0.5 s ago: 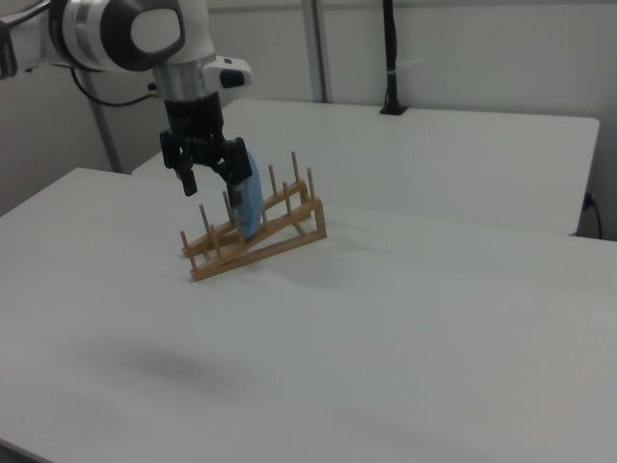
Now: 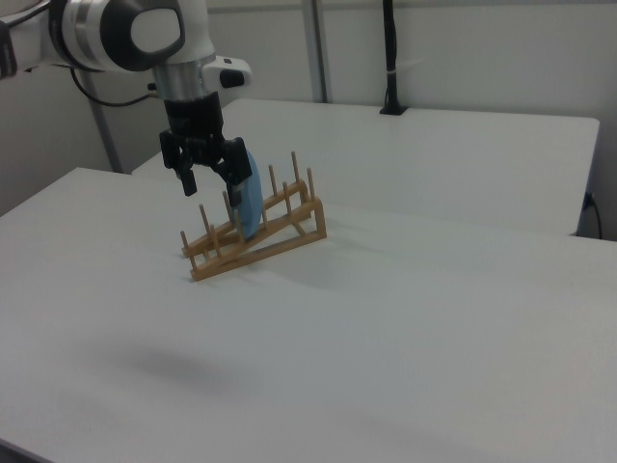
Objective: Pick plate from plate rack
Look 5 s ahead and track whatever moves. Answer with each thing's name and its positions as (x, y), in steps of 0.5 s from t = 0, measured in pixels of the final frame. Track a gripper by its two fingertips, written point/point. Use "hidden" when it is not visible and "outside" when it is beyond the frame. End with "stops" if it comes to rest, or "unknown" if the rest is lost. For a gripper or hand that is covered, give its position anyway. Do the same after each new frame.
blue plate: (245, 192) (245, 192) (245, 192) (245, 192) (245, 191) (244, 184) (243, 175) (235, 152) (209, 171) (186, 194) (182, 249)
gripper: (236, 204)/(195, 195) (240, 203)/(199, 195) (259, 173)/(219, 168) (253, 161)/(221, 163) (262, 170)/(248, 173) (262, 172)/(253, 174) (256, 168)/(254, 168) (256, 140)/(255, 140) (245, 141)/(243, 141) (210, 189)/(209, 189) (189, 239)/(186, 240)

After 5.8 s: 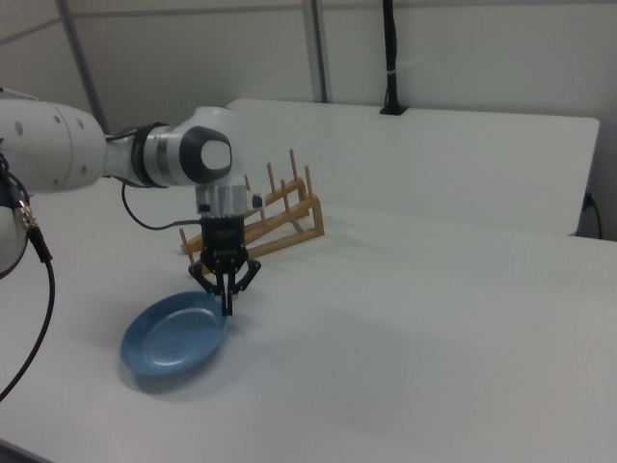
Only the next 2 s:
gripper: (230, 316)/(228, 316) (245, 322)/(223, 324) (258, 267)/(211, 271) (235, 203)/(196, 200) (229, 189)/(192, 181)

